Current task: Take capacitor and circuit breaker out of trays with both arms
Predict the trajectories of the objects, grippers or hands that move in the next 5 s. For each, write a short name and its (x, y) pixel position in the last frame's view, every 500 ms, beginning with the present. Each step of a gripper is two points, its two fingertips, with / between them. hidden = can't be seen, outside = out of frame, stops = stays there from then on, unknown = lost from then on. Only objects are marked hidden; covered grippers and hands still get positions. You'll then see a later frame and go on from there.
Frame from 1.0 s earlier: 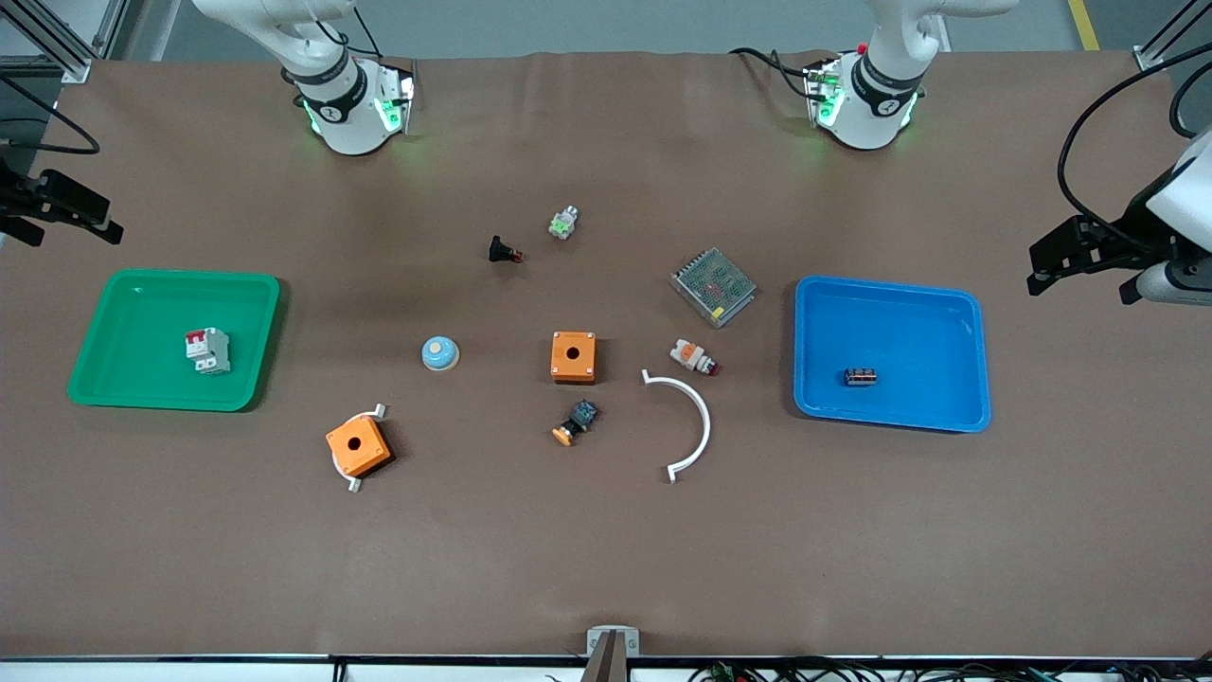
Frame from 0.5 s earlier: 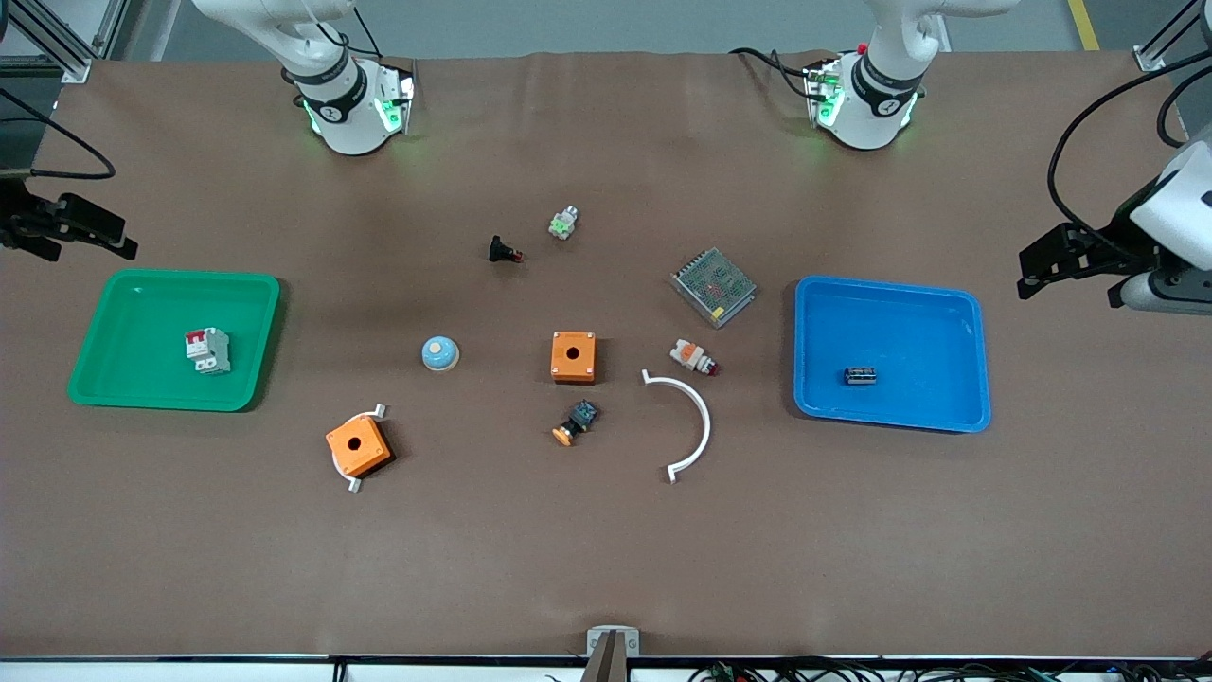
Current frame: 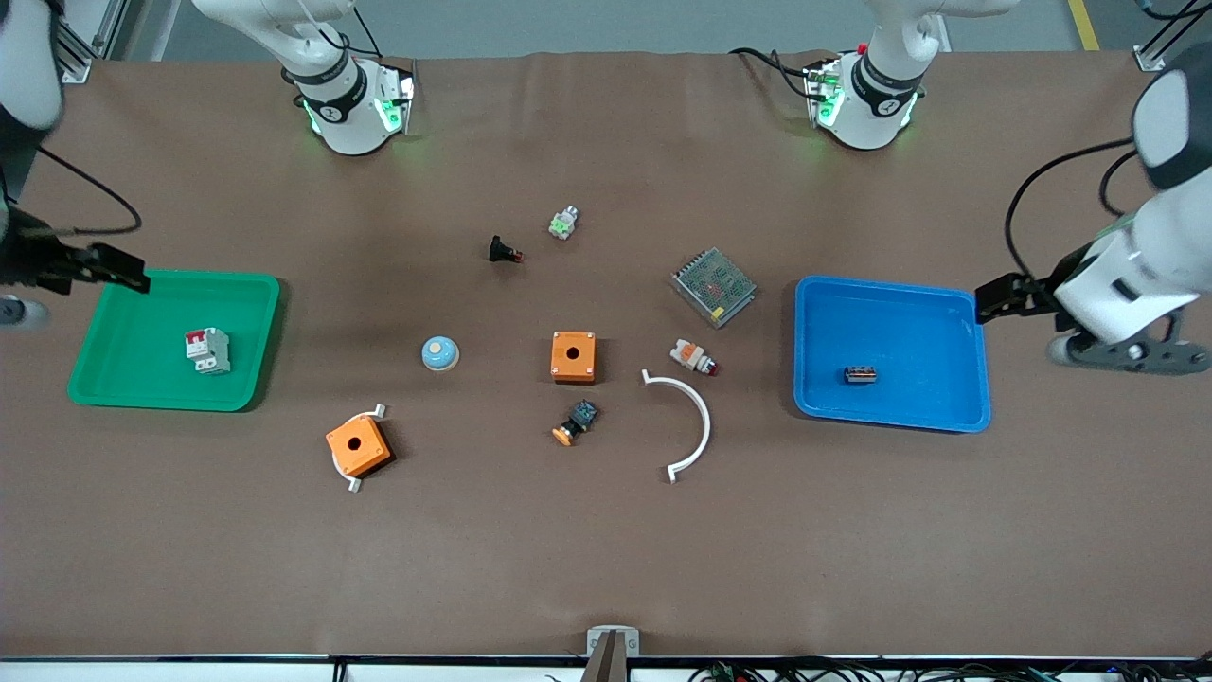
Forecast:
white and red circuit breaker: (208, 349) (208, 349) (208, 349) (210, 349) (226, 351) (268, 352) (367, 351) (464, 367) (482, 373) stops
small black capacitor: (860, 377) (860, 377) (860, 377) hidden hidden (854, 369) (854, 381) (789, 399) (694, 415) (664, 417) (641, 417)
robot's left gripper: (978, 318)/(1051, 325) (910, 350)/(970, 356) (850, 373)/(903, 377) (833, 375)/(882, 379) (836, 370)/(885, 374) (844, 368)/(874, 370) (852, 385)/(880, 385) (779, 410)/(807, 402) (690, 423)/(715, 413) (633, 413)/(658, 404) (625, 426)/(650, 418)
robot's right gripper: (73, 290)/(146, 289) (122, 347)/(183, 338) (151, 364)/(204, 347) (177, 359)/(221, 344) (200, 353)/(220, 346) (205, 355)/(228, 348) (355, 353)/(379, 352) (453, 370)/(475, 373) (472, 371)/(493, 376) (447, 373)/(496, 384) (310, 329)/(371, 344)

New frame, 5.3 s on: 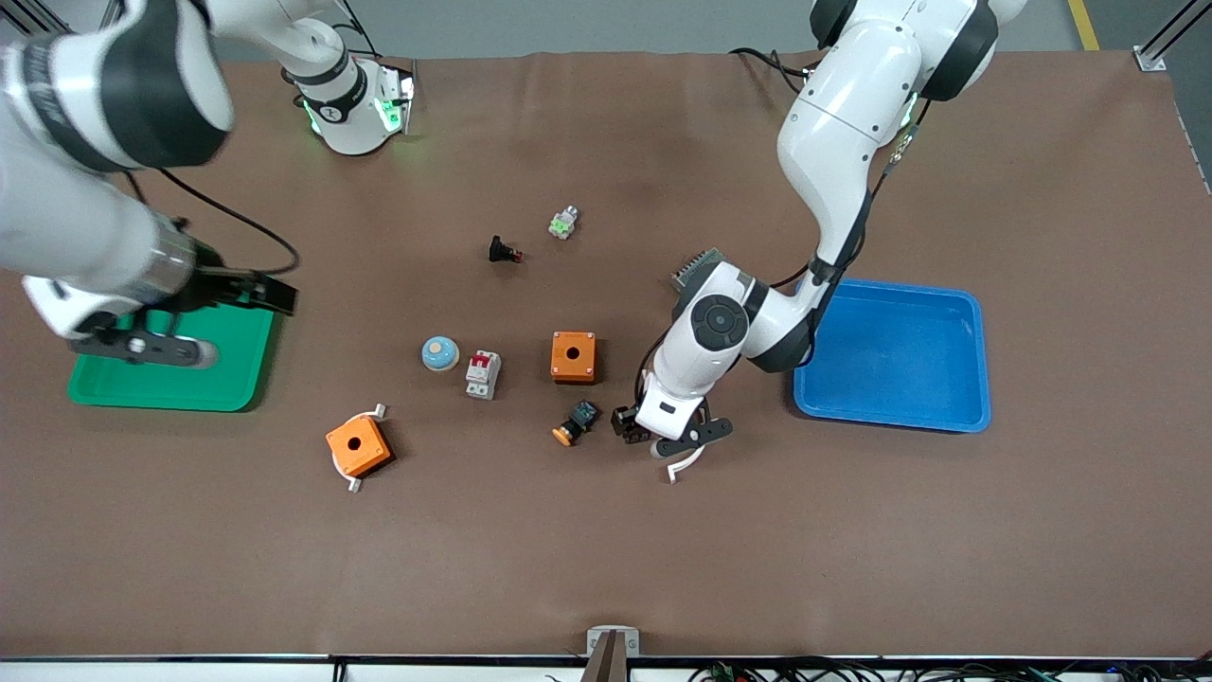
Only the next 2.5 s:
robot's left gripper: (624, 435)/(656, 424) (645, 458)/(696, 440) (732, 439)/(788, 415) (821, 418)/(885, 396) (943, 373)/(1013, 357) (1019, 331)/(1098, 324)
robot's right gripper: (216, 299)/(286, 307) (105, 290)/(177, 288) (60, 292)/(135, 284) (58, 276)/(132, 268) (56, 270)/(128, 263) (56, 265)/(129, 259)

